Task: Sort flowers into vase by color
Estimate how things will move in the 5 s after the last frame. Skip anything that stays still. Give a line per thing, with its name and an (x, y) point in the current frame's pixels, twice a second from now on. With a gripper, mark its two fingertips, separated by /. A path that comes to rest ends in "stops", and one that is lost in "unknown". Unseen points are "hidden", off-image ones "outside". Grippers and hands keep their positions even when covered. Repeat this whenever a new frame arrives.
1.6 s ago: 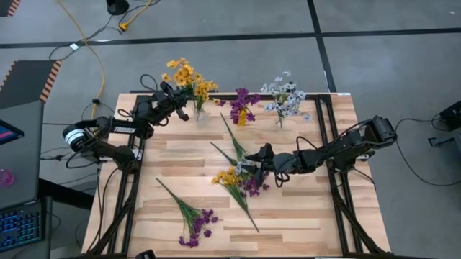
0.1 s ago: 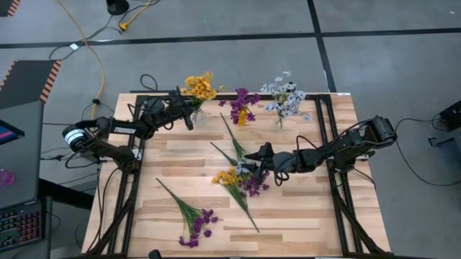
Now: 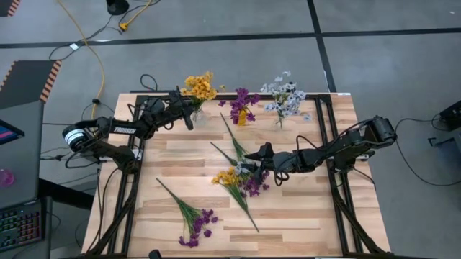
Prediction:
robot's left gripper: (200, 102)/(200, 103) (196, 99)/(199, 102) (189, 100)/(193, 107) (183, 108)/(187, 115) (188, 144)/(187, 152) (185, 173)/(181, 182) (180, 197)/(175, 205) (186, 206)/(180, 216) (189, 205)/(181, 216) (188, 203)/(181, 214) (189, 206)/(183, 217)
robot's right gripper: (241, 164)/(245, 157) (241, 164)/(245, 157) (241, 165)/(245, 157) (241, 165)/(245, 157) (242, 168)/(245, 160) (243, 178)/(246, 170) stops

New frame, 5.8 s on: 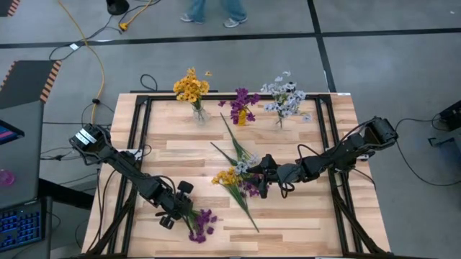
purple flower bunch: (193, 218) (195, 216) (202, 214) (217, 197) (222, 165) (214, 142) (190, 119) (205, 99) (213, 88) (215, 86) (224, 84)
robot's left gripper: (189, 208)/(186, 213) (188, 210)/(187, 211) (190, 210)/(190, 211) (205, 198)/(205, 198) (214, 164)/(214, 165) (214, 147)/(214, 148) (198, 123)/(198, 123) (215, 100)/(215, 101) (220, 88)/(221, 89) (220, 87)/(220, 88) (230, 87)/(231, 88)
robot's right gripper: (244, 179)/(246, 171) (244, 179)/(246, 171) (244, 179)/(246, 171) (244, 175)/(247, 167) (245, 160)/(250, 152) (245, 145)/(252, 139) (247, 135)/(254, 129) stops

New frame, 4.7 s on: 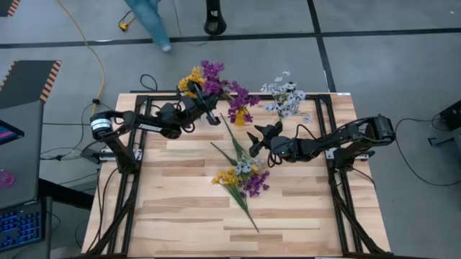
purple flower bunch: (215, 86) (229, 83) (231, 83) (232, 83) (232, 83) (233, 84) (235, 85) (237, 85) (239, 86) (240, 86) (244, 87)
robot's left gripper: (221, 88)/(222, 89) (233, 87)/(233, 88) (233, 86)/(234, 87) (233, 86)/(233, 86) (233, 86)/(233, 86) (234, 88)/(235, 88) (236, 90)/(236, 90) (237, 89)/(237, 89) (237, 88)/(237, 89) (238, 89)/(239, 90) (241, 93)/(241, 94)

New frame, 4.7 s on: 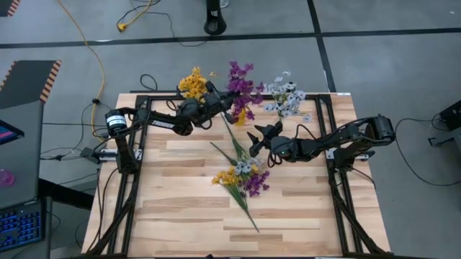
purple flower bunch: (241, 86) (246, 89) (246, 90) (245, 92) (245, 94) (242, 94) stops
robot's left gripper: (239, 90)/(239, 90) (241, 95)/(241, 95) (241, 96)/(241, 96) (241, 101)/(242, 101) (239, 99)/(241, 101) (236, 96)/(241, 102) (230, 96)/(235, 103) (224, 93)/(229, 101) (220, 101)/(224, 109) (222, 131)/(223, 141) (220, 152)/(220, 161)
robot's right gripper: (247, 132)/(255, 126) (247, 132)/(255, 126) (247, 132)/(255, 126) (247, 132)/(255, 126) (247, 132)/(255, 126) (247, 132)/(255, 126) (247, 133)/(255, 127) (247, 133)/(255, 127) (247, 133)/(255, 127) (246, 140)/(252, 134) (245, 159)/(250, 150)

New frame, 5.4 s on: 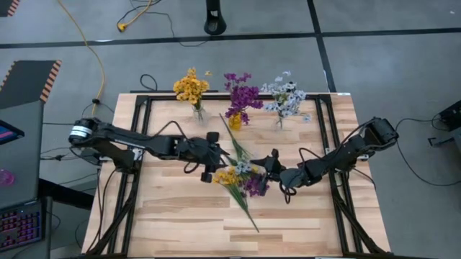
pale blue flower bunch: (240, 153) (240, 153) (240, 153) (240, 153) (240, 153) (241, 153) (246, 150) (251, 143) (254, 143) (258, 148) (264, 154)
robot's left gripper: (229, 155)/(228, 164) (240, 147)/(238, 155) (237, 141)/(234, 148) (239, 140)/(235, 146) (239, 142)/(235, 148) (237, 144)/(236, 146) (237, 143)/(236, 143) (240, 141)/(240, 141) (243, 147)/(243, 147) (255, 153)/(255, 154) (257, 158)/(257, 158)
robot's right gripper: (246, 171)/(250, 161) (247, 175)/(251, 165) (248, 175)/(252, 165) (248, 175)/(252, 165) (248, 174)/(252, 165) (247, 174)/(251, 165) (251, 172)/(254, 162) (258, 172)/(261, 160) (271, 174)/(275, 162) (273, 173)/(279, 163) (264, 168)/(270, 159)

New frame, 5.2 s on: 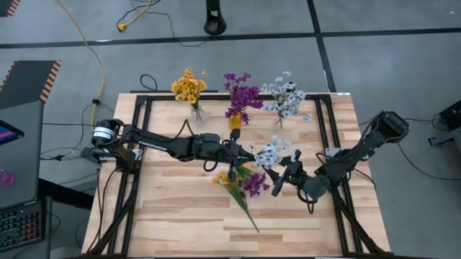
pale blue flower bunch: (266, 156) (267, 156) (266, 152) (267, 148) (267, 147) (268, 147) (279, 139) (294, 123) (301, 108) stops
robot's left gripper: (257, 158)/(257, 158) (257, 158)/(257, 158) (257, 157)/(257, 157) (258, 150)/(258, 150) (258, 150)/(258, 151) (258, 150)/(258, 151) (243, 138)/(244, 147) (230, 133)/(230, 143) (237, 143)/(236, 152) (239, 134)/(239, 143) (238, 132)/(238, 140)
robot's right gripper: (263, 165)/(269, 156) (258, 163)/(263, 153) (255, 158)/(261, 148) (254, 154)/(259, 144) (252, 153)/(255, 145) (253, 149)/(254, 147) (259, 146)/(260, 145) (281, 123)/(282, 121) (290, 108)/(292, 107) (290, 104)/(291, 103) (296, 102)/(297, 101)

